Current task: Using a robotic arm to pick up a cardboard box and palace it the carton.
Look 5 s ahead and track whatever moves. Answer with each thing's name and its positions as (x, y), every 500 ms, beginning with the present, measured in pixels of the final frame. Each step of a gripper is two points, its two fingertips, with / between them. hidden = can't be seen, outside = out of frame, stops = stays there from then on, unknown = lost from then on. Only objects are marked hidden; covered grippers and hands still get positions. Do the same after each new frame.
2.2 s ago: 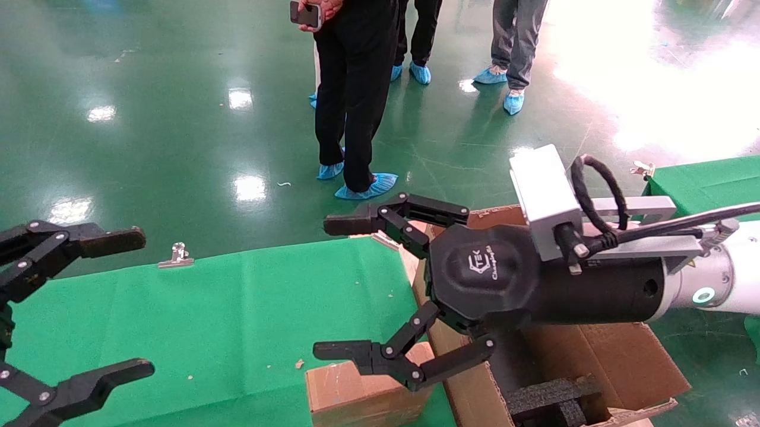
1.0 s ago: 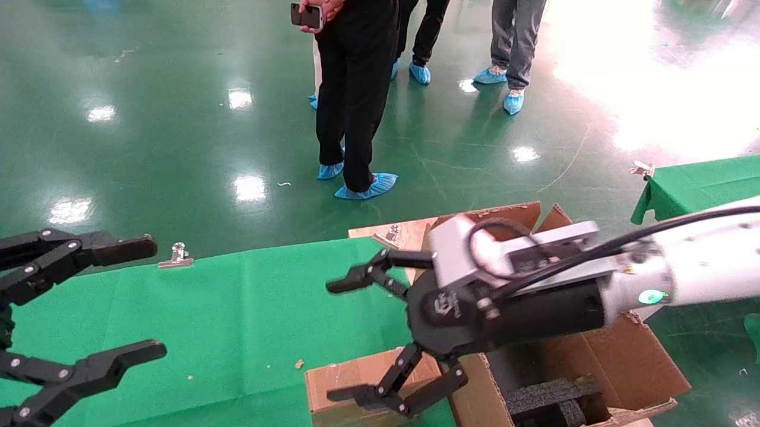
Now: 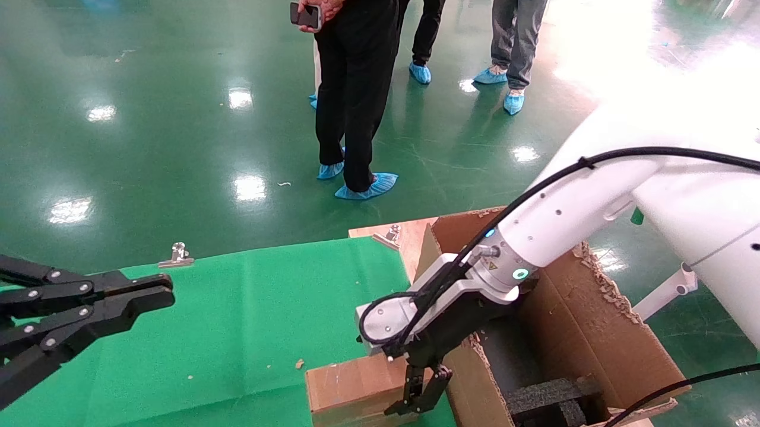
small cardboard box: (370, 390) (370, 390) (370, 390) (373, 386) (375, 326) (416, 223) (503, 214) (567, 253) (606, 286) (605, 299) (603, 299)
robot's left gripper: (79, 325)/(78, 309) (78, 326)/(77, 308) (73, 349)/(70, 290) (55, 380)/(52, 272) (45, 392)/(43, 266) stops
robot's right gripper: (387, 407)/(364, 349) (392, 404)/(367, 350) (386, 403)/(366, 356) (378, 393)/(367, 367) (372, 323)/(368, 309) (418, 213)/(415, 200) (531, 204)/(529, 192) (600, 245)/(602, 235) (609, 265)/(615, 260) (613, 280)/(620, 276) (612, 279)/(619, 276)

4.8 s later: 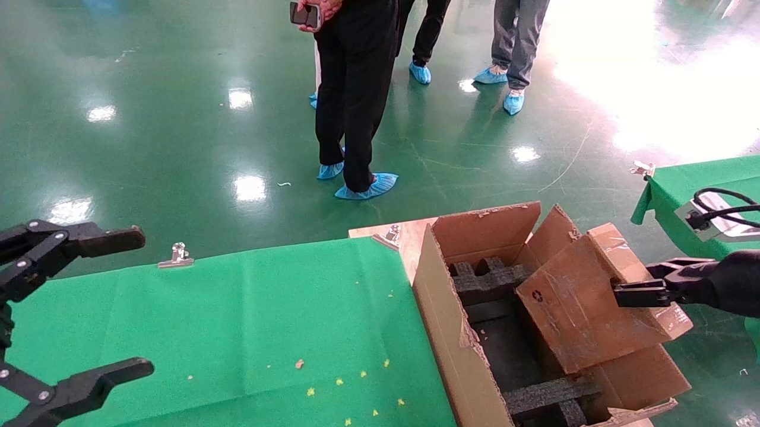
small cardboard box: (603, 298) (603, 302) (588, 302) (573, 309) (568, 319) (565, 329) (558, 335) (548, 336) (540, 338) stops
robot's right gripper: (612, 278)/(619, 275) (612, 281)/(619, 278) (599, 279)/(607, 277) (580, 285)/(587, 283) (568, 298)/(575, 297) (564, 321)/(571, 319) (561, 327)/(569, 325) (561, 316)/(577, 311) (532, 258)/(562, 249) (444, 229)/(476, 211) (401, 241)/(431, 217)

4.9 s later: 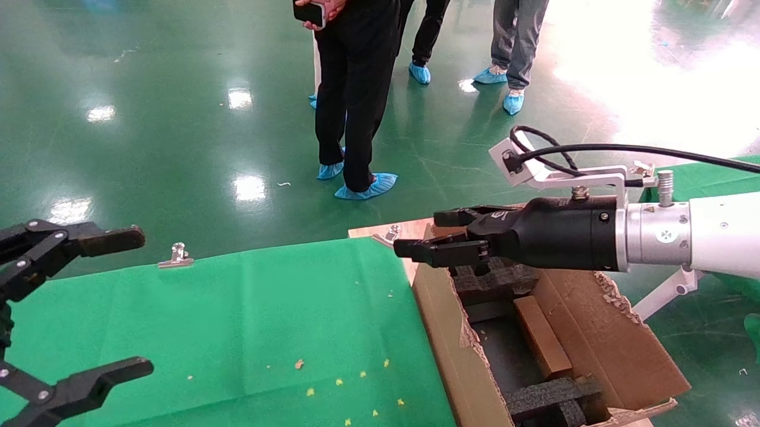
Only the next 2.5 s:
robot's right gripper: (405, 240)/(434, 217) (376, 249)/(403, 217) (336, 270)/(359, 220) (316, 298)/(331, 225) (321, 328)/(329, 233) (329, 339)/(334, 236)

